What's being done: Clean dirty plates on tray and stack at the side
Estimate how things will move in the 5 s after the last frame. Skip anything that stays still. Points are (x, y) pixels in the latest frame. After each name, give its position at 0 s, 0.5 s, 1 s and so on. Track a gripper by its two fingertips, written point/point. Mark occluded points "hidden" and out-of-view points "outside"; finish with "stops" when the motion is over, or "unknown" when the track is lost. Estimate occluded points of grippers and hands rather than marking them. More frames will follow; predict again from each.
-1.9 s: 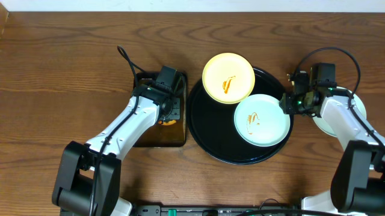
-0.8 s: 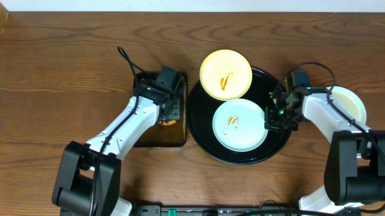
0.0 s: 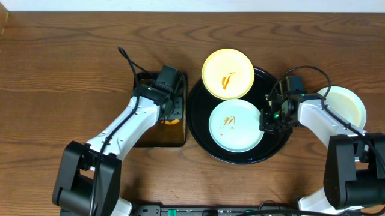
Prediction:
light green plate with sauce: (236, 125) (234, 127) (233, 129) (233, 131) (232, 130) (231, 130) (231, 130) (231, 126) (242, 115) (265, 108) (279, 116)
yellow plate: (228, 74) (231, 73) (232, 73) (232, 73) (237, 72) stops
orange sponge: (171, 113) (208, 113) (224, 119) (226, 129) (221, 130) (207, 120) (185, 109) (175, 106) (175, 107) (172, 106) (171, 106)
robot's left gripper: (170, 110)/(171, 110) (205, 111)/(206, 112) (229, 111)/(230, 111) (224, 130)/(225, 130) (216, 133)/(217, 133) (203, 114)/(204, 114) (176, 103)/(177, 103) (170, 103)/(172, 103) (170, 103)/(172, 103) (167, 102)/(168, 102) (167, 102)/(168, 102)
robot's right gripper: (261, 128)/(261, 128) (258, 129)/(258, 129) (258, 129)/(258, 129) (257, 129)/(257, 129) (257, 130)/(257, 130) (256, 131)/(256, 131) (256, 130)/(256, 130) (254, 127)/(254, 127) (273, 109)/(273, 109) (289, 101)/(289, 101) (290, 96)/(290, 96)

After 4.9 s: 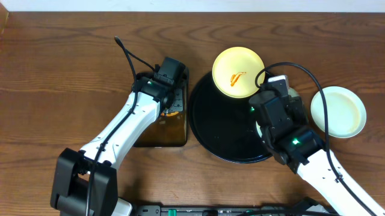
light green plate with sauce: (279, 115) (278, 119) (279, 119) (279, 119) (277, 120) (272, 120) (271, 113) (270, 108) (273, 108) (279, 108) (280, 107)
robot's right gripper: (289, 98)/(289, 98) (289, 104)/(292, 103) (300, 122)/(314, 126) (300, 133)/(312, 141) (292, 137)/(297, 141) (295, 135)/(295, 135) (300, 116)/(300, 116) (298, 104)/(298, 104) (297, 102)/(297, 102) (303, 102)/(303, 102) (304, 102)/(304, 102)

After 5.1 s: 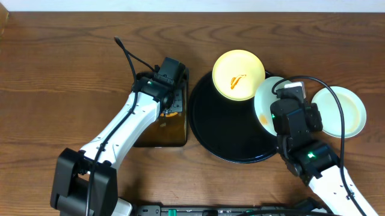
light green plate with sauce: (280, 107) (302, 105) (331, 107) (338, 108) stops
yellow plate: (239, 75) (239, 75) (239, 75) (239, 75) (239, 75) (239, 75) (239, 75) (238, 83) stops
round black tray: (241, 114) (241, 114) (241, 114) (241, 114) (241, 114) (241, 114) (242, 115) (249, 121) (252, 123) stops
robot's right gripper: (304, 102)/(304, 102) (327, 110)/(327, 110) (361, 123)/(361, 123) (362, 124)/(362, 124) (355, 118)/(358, 121) (276, 122)/(278, 122) (270, 148)/(271, 148) (290, 149)/(290, 149) (282, 123)/(288, 125) (277, 88)/(289, 90) (265, 82)/(274, 83)

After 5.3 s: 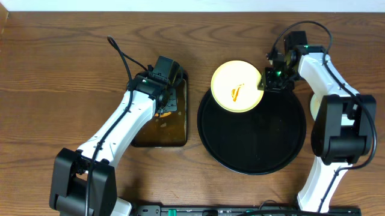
yellow plate: (237, 86) (236, 91) (237, 106) (238, 121) (238, 128) stops
orange sponge: (165, 106) (165, 106) (177, 105) (189, 104) (217, 110) (244, 126) (241, 130) (237, 127) (241, 124) (246, 122) (233, 122)
robot's left gripper: (159, 102)/(161, 103) (159, 103)/(161, 103) (159, 103)/(161, 103) (177, 99)/(178, 99) (218, 107)/(219, 107) (245, 127)/(247, 127) (238, 133)/(240, 134) (220, 121)/(221, 121) (235, 112)/(236, 112) (244, 122)/(245, 122) (225, 124)/(226, 125)
robot's right gripper: (259, 88)/(267, 89) (261, 93)/(261, 93) (262, 109)/(262, 109) (264, 121)/(264, 121) (264, 131)/(264, 131) stops

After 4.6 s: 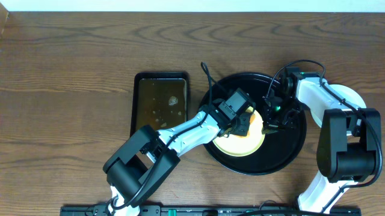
yellow plate: (238, 130) (237, 130) (237, 129) (234, 127) (228, 122) (226, 119) (227, 119) (227, 119) (223, 117) (229, 105) (244, 100)
orange sponge: (245, 124) (230, 122) (212, 117) (188, 107) (177, 106) stops
robot's left gripper: (241, 124)/(243, 125) (221, 123)/(222, 123) (209, 112)/(210, 112) (178, 101)/(179, 101) (174, 100)/(175, 100) stops
robot's right gripper: (264, 133)/(264, 133) (263, 133)/(263, 133) (263, 131)/(263, 131) (262, 125)/(262, 125) (253, 122)/(253, 122) (255, 112)/(255, 112) (261, 103)/(266, 103) (250, 101)/(257, 100) (245, 109)/(245, 109) (252, 98)/(252, 98) (281, 88)/(281, 88)

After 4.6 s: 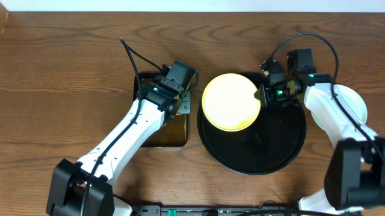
yellow plate: (231, 102) (247, 99) (264, 97) (270, 94) (276, 94) (308, 98) (342, 106) (346, 111) (339, 109) stops
orange sponge: (177, 106) (177, 106) (177, 106) (177, 106) (177, 106) hidden hidden hidden hidden (162, 105) (163, 110)
robot's left gripper: (174, 100)/(175, 101) (174, 100)/(175, 101) (174, 100)/(175, 101) (174, 100)/(175, 101) (174, 100)/(175, 101) (167, 98)/(168, 98) (159, 97)/(160, 98) (159, 98)/(160, 98) (160, 97)/(162, 97) (159, 102)/(160, 102) (160, 111)/(161, 111)
robot's right gripper: (256, 95)/(256, 95) (287, 87)/(287, 87) (296, 87)/(296, 87) (288, 82)/(288, 82) (292, 83)/(292, 83) (336, 98)/(336, 98) (380, 116)/(381, 117) (348, 116)/(358, 127) (329, 120)/(340, 129) (316, 117)/(329, 124) (316, 117)/(329, 124)

